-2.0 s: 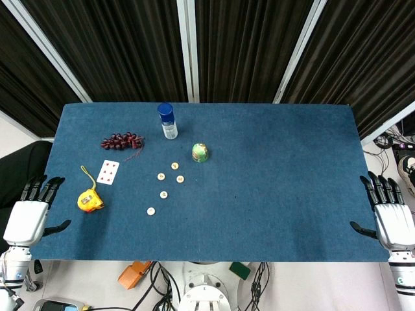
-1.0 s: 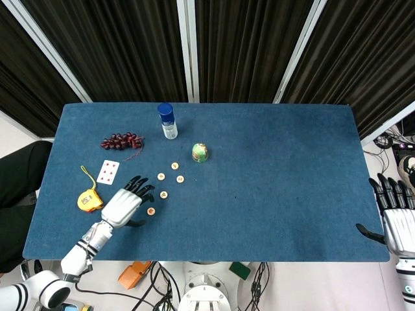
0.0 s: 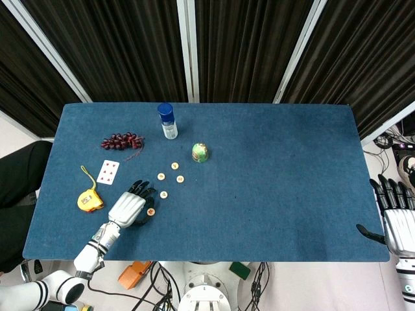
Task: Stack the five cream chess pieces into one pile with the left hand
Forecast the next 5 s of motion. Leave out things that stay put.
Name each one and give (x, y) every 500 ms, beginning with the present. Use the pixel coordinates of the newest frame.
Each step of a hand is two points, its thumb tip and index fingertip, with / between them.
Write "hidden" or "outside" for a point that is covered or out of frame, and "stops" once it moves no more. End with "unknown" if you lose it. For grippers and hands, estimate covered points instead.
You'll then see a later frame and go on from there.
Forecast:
cream chess piece: (151, 212) (155, 203) (167, 193) (164, 193) stops
cream chess piece: (161, 176) (161, 176) (161, 176) (161, 176) (161, 176) (161, 176) (161, 176) (161, 176) (161, 176) (162, 180) (166, 189)
left robot hand: (150, 216)/(152, 207) (154, 208)/(156, 199) (165, 198)/(168, 189) (163, 198)/(165, 189) (162, 199)/(164, 189) (161, 199)/(163, 189) (159, 190)/(161, 177) (161, 183)/(163, 170) (161, 181)/(162, 171) (162, 185)/(163, 175) (165, 194)/(167, 185)
right robot hand: (357, 225)/(370, 179) (358, 225)/(372, 180) (361, 226)/(375, 181) (361, 226)/(376, 181) (361, 226)/(376, 181) (361, 227)/(377, 181) (362, 227)/(377, 181) (363, 226)/(379, 181) (363, 226)/(378, 180) stops

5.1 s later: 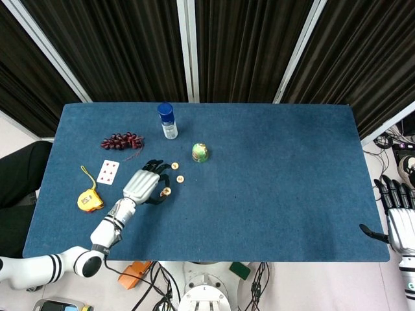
cream chess piece: (180, 179) (180, 179) (180, 179) (180, 179) (180, 179) (180, 179) (180, 179) (180, 179) (180, 179) (176, 176) (163, 194)
left robot hand: (165, 196)/(167, 187) (162, 199)/(165, 189) (161, 199)/(163, 189) (161, 199)/(163, 189) (161, 200)/(164, 189) (171, 191)/(174, 178) (179, 183)/(182, 171) (180, 184)/(182, 174) (179, 183)/(181, 174) (174, 181)/(176, 172) (162, 198)/(164, 189)
right robot hand: (360, 225)/(375, 179) (361, 227)/(376, 181) (361, 227)/(377, 181) (361, 227)/(376, 181) (362, 226)/(377, 181) (361, 227)/(377, 181) (366, 226)/(383, 181) (366, 226)/(383, 181) (366, 226)/(383, 181) (362, 224)/(378, 179) (361, 225)/(376, 179)

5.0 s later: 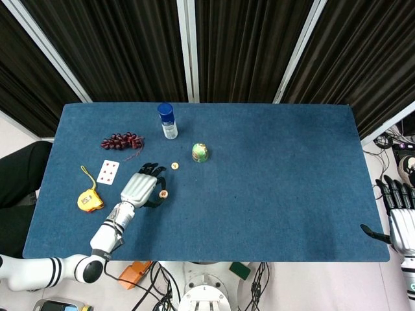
cream chess piece: (175, 166) (175, 166) (175, 166) (175, 166) (175, 166) (175, 166) (175, 166) (175, 166) (175, 167) (172, 168) (164, 186)
left robot hand: (162, 198)/(164, 189) (161, 198)/(163, 189) (161, 199)/(162, 190) (161, 199)/(163, 189) (164, 197)/(168, 181) (172, 181)/(175, 164) (175, 172)/(177, 159) (176, 172)/(177, 161) (174, 171)/(176, 162) (172, 172)/(173, 163) (163, 191)/(165, 181)
right robot hand: (361, 225)/(376, 179) (362, 225)/(377, 180) (362, 226)/(378, 181) (362, 226)/(378, 180) (363, 226)/(378, 181) (364, 226)/(380, 181) (366, 226)/(382, 180) (367, 226)/(383, 180) (368, 226)/(385, 181) (365, 225)/(381, 179) (363, 224)/(379, 179)

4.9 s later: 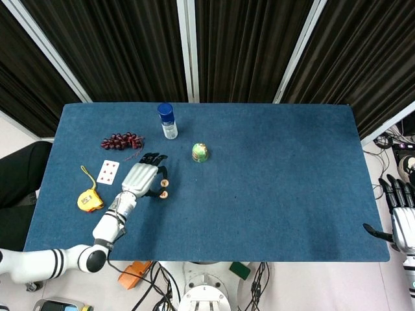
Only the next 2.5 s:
cream chess piece: (165, 183) (162, 194) stops
left robot hand: (163, 188)/(165, 178) (160, 198)/(162, 189) stops

